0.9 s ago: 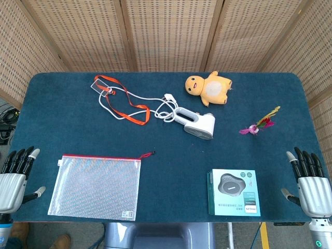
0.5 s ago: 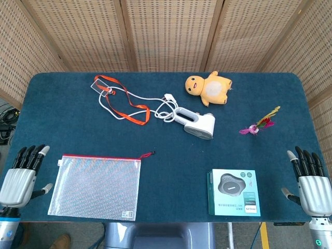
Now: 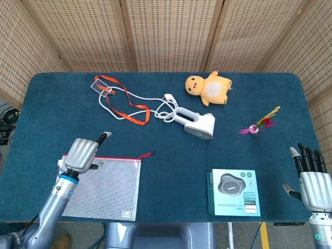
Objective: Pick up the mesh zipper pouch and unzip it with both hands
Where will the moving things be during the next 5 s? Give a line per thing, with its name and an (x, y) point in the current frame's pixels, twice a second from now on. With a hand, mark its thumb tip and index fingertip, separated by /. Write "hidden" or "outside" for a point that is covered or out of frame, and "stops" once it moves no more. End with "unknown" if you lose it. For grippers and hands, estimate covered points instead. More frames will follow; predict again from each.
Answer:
mesh pouch with red zipper: (97, 187) (97, 187) (97, 187) (97, 187) (97, 187) (97, 187) (98, 186) (108, 181) (119, 174) (131, 168) (136, 166)
left robot hand: (102, 163)/(110, 133) (137, 155)/(142, 143) (143, 157)/(147, 146) (146, 158)/(149, 150) (147, 158)/(150, 151) (148, 158)/(150, 154) (148, 155)/(150, 150) (151, 147)/(154, 143) (158, 140)/(160, 137) (165, 136)/(167, 132) (168, 134)/(170, 131)
right robot hand: (284, 185)/(291, 148) (289, 184)/(296, 147) (288, 184)/(294, 147) (288, 184)/(295, 147) (289, 184)/(297, 147) (288, 184)/(296, 147) (288, 184)/(295, 147) (275, 176)/(280, 140) (239, 166)/(237, 131) (195, 163)/(192, 137) (175, 159)/(175, 138)

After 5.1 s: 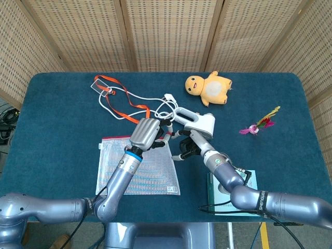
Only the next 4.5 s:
mesh pouch with red zipper: (136, 166) (136, 166) (137, 165) (139, 164) (143, 162) (148, 161) (153, 158) (155, 151) (161, 139) (164, 137)
left robot hand: (169, 134)/(171, 131) (169, 135)/(171, 131) (168, 137)/(170, 133) (167, 137)/(169, 133) (160, 135)/(162, 131) (150, 132)/(152, 128) (144, 131)/(146, 126) (128, 126)/(130, 122) (105, 120)/(107, 117) (104, 125)/(105, 114)
right robot hand: (173, 158)/(173, 137) (167, 155)/(169, 140) (166, 150)/(169, 140) (168, 145)/(170, 142) (169, 144)/(170, 140) (169, 142)/(171, 137) (172, 136)/(174, 132) (181, 129)/(184, 125) (197, 120)/(199, 117) (200, 123)/(202, 113)

